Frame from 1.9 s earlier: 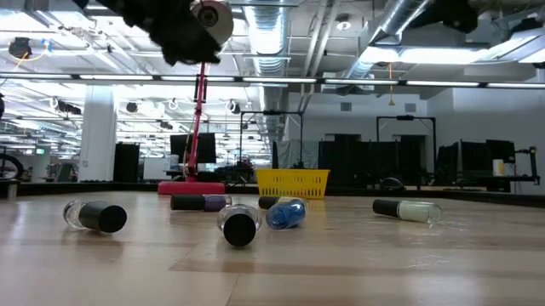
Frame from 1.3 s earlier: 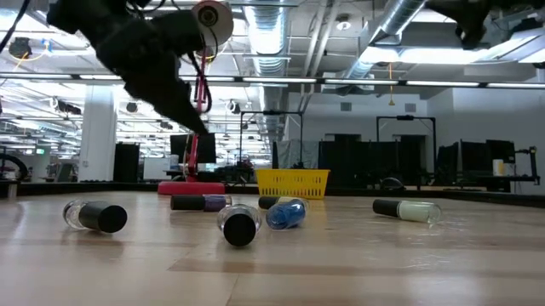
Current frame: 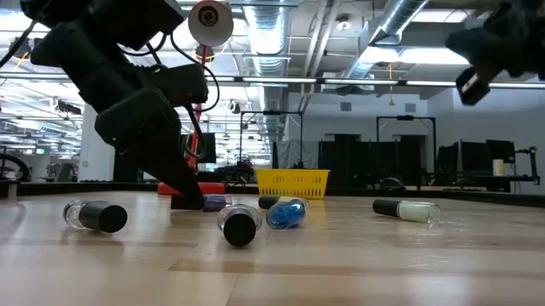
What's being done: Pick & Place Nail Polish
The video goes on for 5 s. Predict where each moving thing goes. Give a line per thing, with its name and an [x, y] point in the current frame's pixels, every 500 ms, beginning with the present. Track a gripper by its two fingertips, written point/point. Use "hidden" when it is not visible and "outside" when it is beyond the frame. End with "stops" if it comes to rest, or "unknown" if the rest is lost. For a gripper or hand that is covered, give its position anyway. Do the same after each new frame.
purple nail polish bottle: [201, 202] [201, 202] [201, 202] [207, 190] [223, 160] [239, 129] [259, 133] [279, 145] [300, 156] hidden hidden
robot's left gripper: [196, 191]/[198, 192] [187, 198]/[186, 200] [183, 203]/[182, 205] [179, 207]/[178, 208] [181, 203]/[180, 203] [226, 139]/[228, 137] [261, 100]/[263, 99] [291, 128]/[293, 127] [291, 160]/[293, 159] [289, 168]/[292, 168] [285, 172]/[288, 172]
robot's right gripper: [450, 37]/[447, 41] [447, 58]/[447, 58] stops

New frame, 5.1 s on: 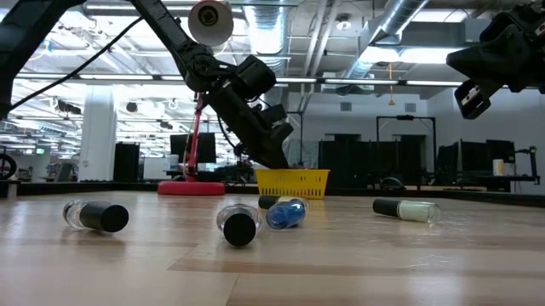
clear nail polish bottle: [95, 216] [95, 216] [95, 216] [95, 216] [95, 216] [95, 216] [100, 215] [112, 212] [264, 153] [297, 116] [272, 130]
robot's left gripper: [284, 172]/[288, 172] [288, 129]/[294, 126] [229, 38]/[203, 15] [147, 93]/[77, 68] [142, 166]/[58, 151] [127, 235]/[40, 238] [102, 243]/[62, 246] [139, 227]/[110, 227] [274, 155]/[269, 150] [303, 113]/[305, 112] [273, 127]/[276, 127]

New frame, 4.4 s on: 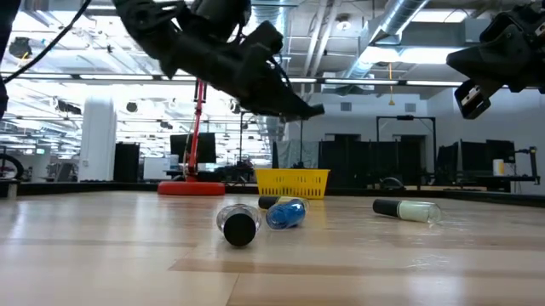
clear nail polish bottle: [303, 113] [272, 128] [273, 141] [298, 141] [297, 155] [290, 169] hidden hidden hidden hidden hidden
robot's left gripper: [308, 116]/[309, 113] [275, 127]/[278, 127] [276, 142]/[279, 142] [301, 143]/[305, 142] [298, 157]/[303, 156] [284, 168]/[289, 169] [279, 174]/[284, 174] [278, 173]/[286, 174] [296, 83]/[295, 74] [291, 110]/[272, 99] [299, 164]/[270, 157]

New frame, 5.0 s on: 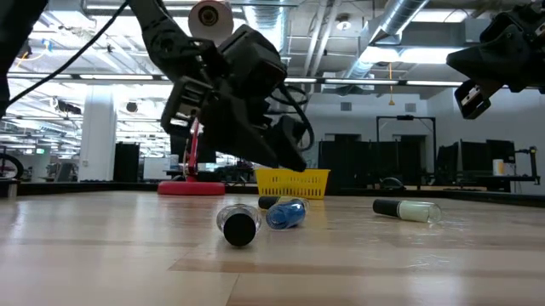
yellow nail polish bottle: [284, 203] [284, 203] [284, 203] [285, 203] [281, 182] [280, 141] [276, 119] [283, 122] [298, 139] [292, 154] hidden
robot's left gripper: [299, 164]/[270, 157] [312, 173]/[285, 172] [302, 224]/[275, 225] [294, 239]/[280, 240] [301, 192]/[291, 194] [303, 131]/[300, 133] [294, 117]/[296, 117] [296, 125]/[298, 125] [314, 141]/[318, 140] [305, 156]/[308, 155] [299, 170]/[303, 169]

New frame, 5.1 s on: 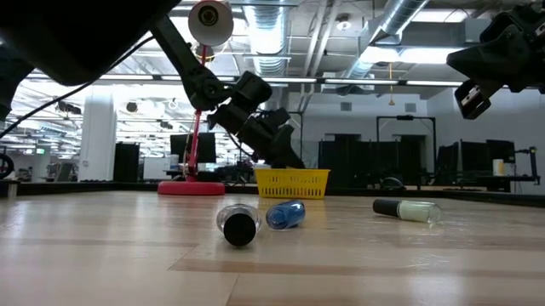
robot's left gripper: [299, 170]/[303, 168] [294, 176]/[298, 175] [294, 176]/[298, 175] [294, 175]/[300, 174] [294, 98]/[303, 93] [247, 10]/[253, 2] [199, 0]/outside [172, 35]/[172, 35] [163, 69]/[163, 69] [151, 50]/[151, 50] [123, 33]/[123, 33]
robot's right gripper: [448, 62]/[448, 62] [448, 62]/[447, 62] [448, 62]/[448, 62] [448, 62]/[448, 62] [448, 50]/[448, 50] [448, 50]/[448, 50] [439, 55]/[439, 55] [434, 19]/[434, 19] [400, 48]/[400, 48] [394, 100]/[396, 102] [386, 140]/[412, 153]

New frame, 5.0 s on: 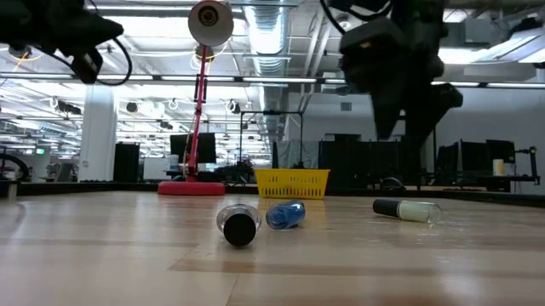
pale green nail polish bottle: [407, 211] [407, 211] [407, 211] [410, 210] [331, 171] [284, 188] [277, 195] stops
robot's left gripper: [123, 33]/[123, 33] [121, 51]/[121, 51] [122, 53]/[122, 53] [125, 57]/[125, 57] [126, 54]/[126, 54] [126, 54]/[126, 54] stops
robot's right gripper: [386, 140]/[412, 153] [383, 187]/[414, 198] [403, 224]/[431, 224] [405, 220]/[416, 221] [329, 159]/[339, 163] [287, 127]/[288, 127] [271, 119]/[284, 124] [252, 137]/[274, 148] [269, 158]/[290, 164] [264, 184]/[286, 189] [250, 155]/[272, 164]

